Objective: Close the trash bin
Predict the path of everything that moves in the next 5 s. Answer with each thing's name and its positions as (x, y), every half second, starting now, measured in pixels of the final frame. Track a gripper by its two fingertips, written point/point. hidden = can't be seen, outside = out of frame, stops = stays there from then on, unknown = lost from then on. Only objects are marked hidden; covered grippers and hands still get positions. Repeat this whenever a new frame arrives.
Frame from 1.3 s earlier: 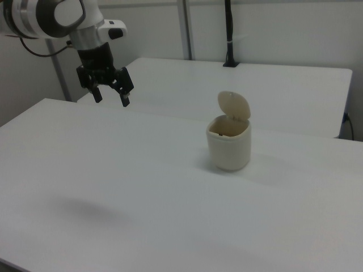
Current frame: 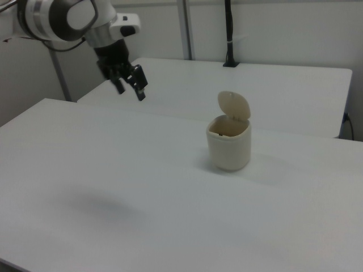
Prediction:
cream trash bin lid: (234, 106) (234, 106) (234, 106) (234, 106) (234, 106) (234, 107) (233, 109) (230, 116) (227, 123) (225, 127) (225, 127)
gripper: (142, 99)/(123, 93) (174, 78)/(171, 73) (216, 66)/(216, 66) (236, 78)/(236, 77) (236, 86)/(236, 86) (236, 90)/(236, 90) (232, 95)/(232, 95) (232, 116)/(232, 116) (229, 128)/(229, 128) (223, 130)/(223, 129) (221, 129)/(221, 129)

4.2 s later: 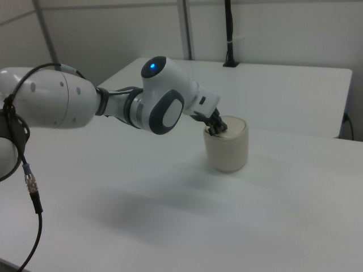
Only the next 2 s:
gripper: (226, 129)/(225, 129) (223, 130)/(223, 130) (205, 119)/(205, 119) (166, 109)/(164, 102) (111, 106)/(101, 93)

